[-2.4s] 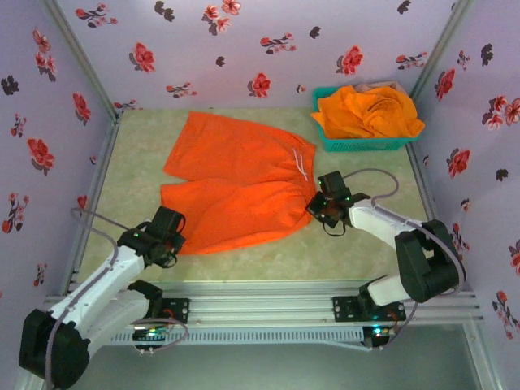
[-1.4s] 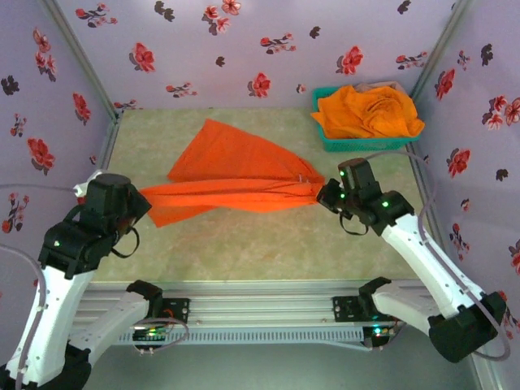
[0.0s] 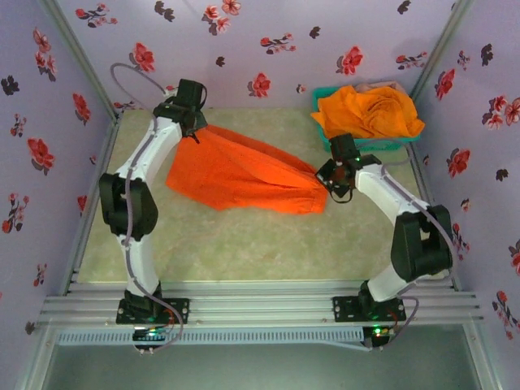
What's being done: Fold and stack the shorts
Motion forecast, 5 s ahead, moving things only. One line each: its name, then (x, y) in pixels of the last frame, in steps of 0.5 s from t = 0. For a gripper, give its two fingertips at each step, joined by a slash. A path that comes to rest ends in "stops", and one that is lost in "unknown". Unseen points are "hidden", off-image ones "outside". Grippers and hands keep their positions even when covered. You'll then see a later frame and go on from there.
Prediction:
red-orange shorts: (241, 173) (246, 172) (245, 172) (246, 174) (246, 194) (245, 200) stops
robot's left gripper: (187, 123)/(187, 123) (184, 111)/(207, 100) (187, 141)/(210, 128) (195, 177)/(215, 163) (180, 211)/(200, 194) (174, 202)/(191, 185) (194, 221)/(210, 205) (192, 225)/(207, 209) (187, 229)/(201, 211) stops
robot's right gripper: (324, 182)/(325, 183) (324, 159)/(336, 176) (287, 162)/(304, 179) (278, 186)/(296, 201) (283, 205)/(304, 218) (280, 183)/(302, 196) (248, 179)/(269, 192) (256, 175)/(275, 189) (256, 171)/(274, 186) (242, 160)/(261, 173) (249, 166)/(268, 179)

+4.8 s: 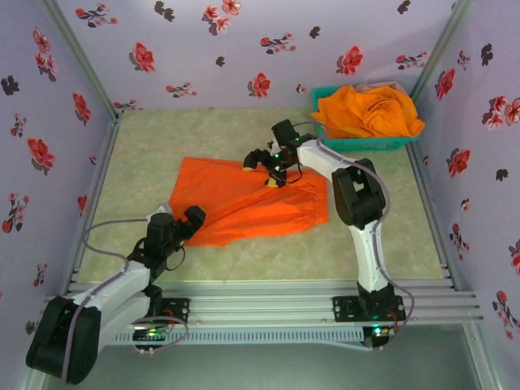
red-orange shorts: (244, 201) (243, 201) (243, 201) (243, 201) (243, 201) (243, 201) (243, 201) (246, 201) (263, 202) (296, 198) (296, 195)
robot's left gripper: (186, 229)/(201, 211) (186, 229)/(201, 211) (184, 230)/(200, 212) (183, 197)/(200, 181) (191, 204)/(207, 190) (195, 202)/(210, 192) (195, 202)/(210, 194) (194, 201)/(209, 193) (191, 200)/(205, 191) (192, 201)/(206, 192) (193, 204)/(207, 195)
robot's right gripper: (246, 170)/(266, 183) (251, 162)/(269, 176) (253, 153)/(272, 166) (287, 150)/(311, 157) (311, 183)/(335, 189) (312, 193)/(330, 197) (311, 196)/(325, 198) (314, 196)/(319, 197) (340, 193)/(342, 193) (369, 162)/(371, 162) (344, 148)/(345, 147)

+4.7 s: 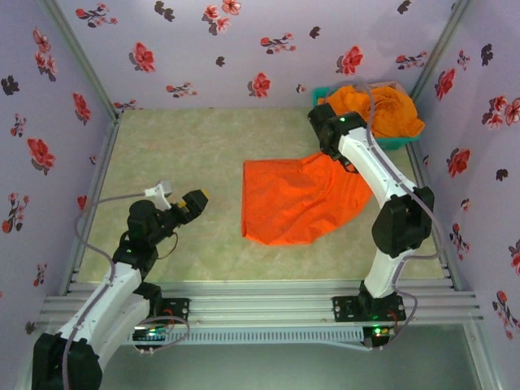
red-orange shorts: (305, 196) (291, 195) (277, 199) (277, 201) (277, 201) (277, 201) (276, 201) (266, 205) (259, 210) stops
robot's left gripper: (193, 201)/(206, 192) (193, 205)/(207, 195) (194, 207)/(207, 197) (194, 206)/(206, 196) (194, 205)/(205, 195) (193, 205)/(205, 195) (193, 204)/(204, 195) (193, 205)/(204, 195) (189, 207)/(200, 197) (190, 206)/(201, 196) (231, 202)/(244, 196)
robot's right gripper: (366, 151)/(367, 150) (323, 151)/(324, 150) (279, 171)/(282, 170) (226, 188)/(252, 189) (249, 190)/(273, 190) (257, 205)/(272, 200) (264, 200)/(265, 199) (251, 189)/(252, 189) (213, 219)/(235, 222) (223, 178)/(244, 185) (240, 166)/(260, 176)

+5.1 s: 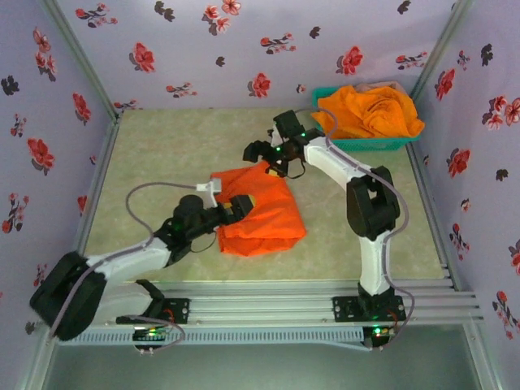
red-orange shorts: (258, 210) (258, 211) (258, 211) (258, 211) (310, 208) (362, 209) (382, 211) stops
light orange shorts: (368, 114) (368, 114) (368, 114) (368, 114) (368, 114) (368, 114) (368, 114) (368, 114) (368, 113) (354, 106) (313, 101)
robot's left gripper: (240, 205)/(254, 199) (243, 219)/(260, 212) (236, 200)/(254, 196) (219, 205)/(239, 202) (214, 206)/(234, 202) (208, 208)/(228, 203) (207, 208)/(226, 203) (206, 211)/(225, 205) (206, 214)/(226, 207) (206, 212)/(225, 205) (203, 210)/(222, 204)
robot's right gripper: (245, 162)/(265, 172) (255, 164)/(273, 175) (282, 175)/(303, 180) (282, 204)/(292, 205) (329, 198)/(330, 198) (407, 196)/(413, 195) (374, 141)/(404, 145) (357, 106)/(380, 111) (377, 109)/(378, 109) (354, 64)/(355, 64) (262, 52)/(263, 52)

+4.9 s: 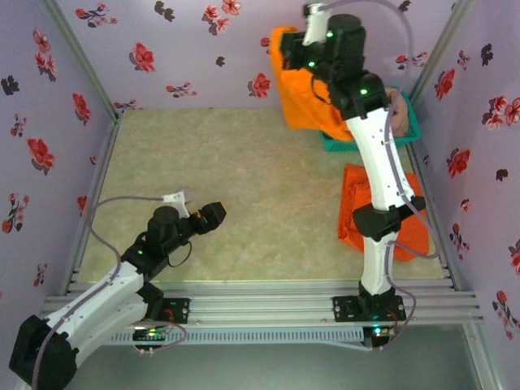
light orange shorts: (318, 93) (290, 137) (273, 163) (273, 163) (268, 160) (256, 153) (244, 145) (174, 129) (172, 149) (205, 177) (210, 177)
robot's left gripper: (204, 210)/(223, 204) (193, 205)/(211, 198) (188, 195)/(206, 179) (190, 190)/(206, 171) (196, 188)/(212, 172) (205, 177)/(208, 174) (189, 151)/(189, 151) (97, 104)/(97, 104) (169, 156)/(169, 156) (265, 212)/(265, 212) (279, 197)/(305, 203)
robot's right gripper: (283, 36)/(283, 36) (232, 167)/(249, 157) (263, 197)/(282, 189) (262, 201)/(283, 208) (261, 196)/(278, 208) (268, 200)/(274, 205) (265, 160)/(266, 160) (200, 91)/(201, 91) (226, 79)/(227, 79) (264, 130)/(265, 130) (282, 120)/(297, 124)

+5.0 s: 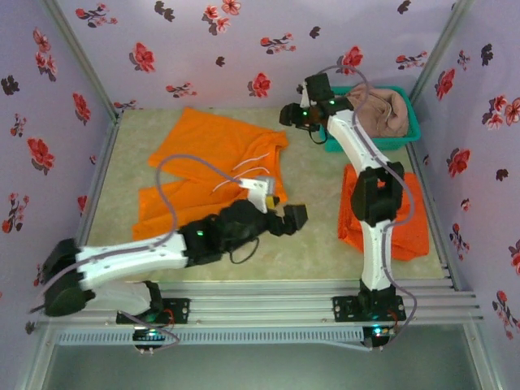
light orange shorts: (210, 177) (210, 177) (211, 178) (212, 182) (212, 182) (212, 182) (211, 181) (212, 182) (215, 185) (218, 187) (219, 189)
robot's left gripper: (279, 199)/(306, 204) (172, 178)/(196, 164) (187, 165)/(206, 148) (200, 161)/(218, 146) (191, 150)/(209, 135) (181, 157)/(198, 142) (172, 161)/(189, 145) (157, 142)/(174, 124) (175, 207)/(192, 187) (186, 244)/(203, 225) (183, 242)/(200, 223)
robot's right gripper: (282, 120)/(297, 124) (239, 163)/(254, 162) (237, 214)/(252, 211) (249, 236)/(265, 234) (248, 160)/(273, 165) (257, 144)/(278, 153) (273, 137)/(292, 149) (273, 126)/(293, 137) (241, 153)/(265, 157) (261, 213)/(284, 217) (264, 205)/(290, 209)

